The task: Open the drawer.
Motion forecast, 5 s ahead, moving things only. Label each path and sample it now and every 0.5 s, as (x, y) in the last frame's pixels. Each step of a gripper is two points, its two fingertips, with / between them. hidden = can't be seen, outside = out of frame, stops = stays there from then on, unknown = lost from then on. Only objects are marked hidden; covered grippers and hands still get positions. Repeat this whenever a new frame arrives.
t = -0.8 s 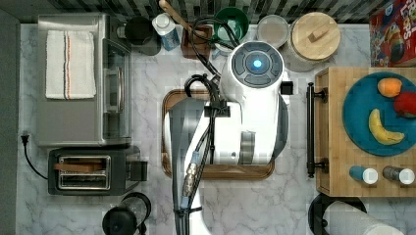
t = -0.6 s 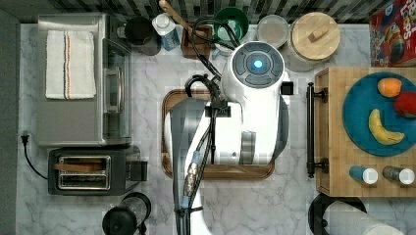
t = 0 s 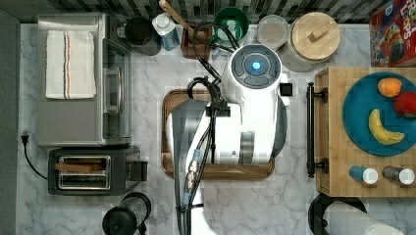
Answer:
gripper: (249, 118)/(224, 95) (256, 107)/(226, 96) (280, 115)/(249, 110) (312, 123)/(281, 116) (324, 114)/(294, 108) (319, 110)/(290, 107) (321, 113)/(293, 110) (319, 114)/(292, 111) (319, 113)/(291, 110) (316, 121)/(290, 118) (317, 122)/(290, 118)

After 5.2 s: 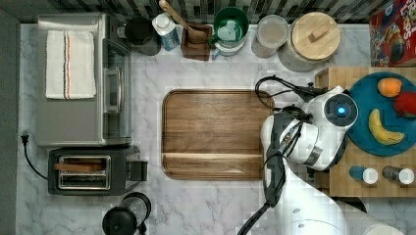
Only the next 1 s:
wooden drawer with black handle: (320, 131) (317, 131) (301, 131)
gripper: (316, 117)/(290, 113) (311, 116)/(284, 113) (285, 114)/(259, 113)

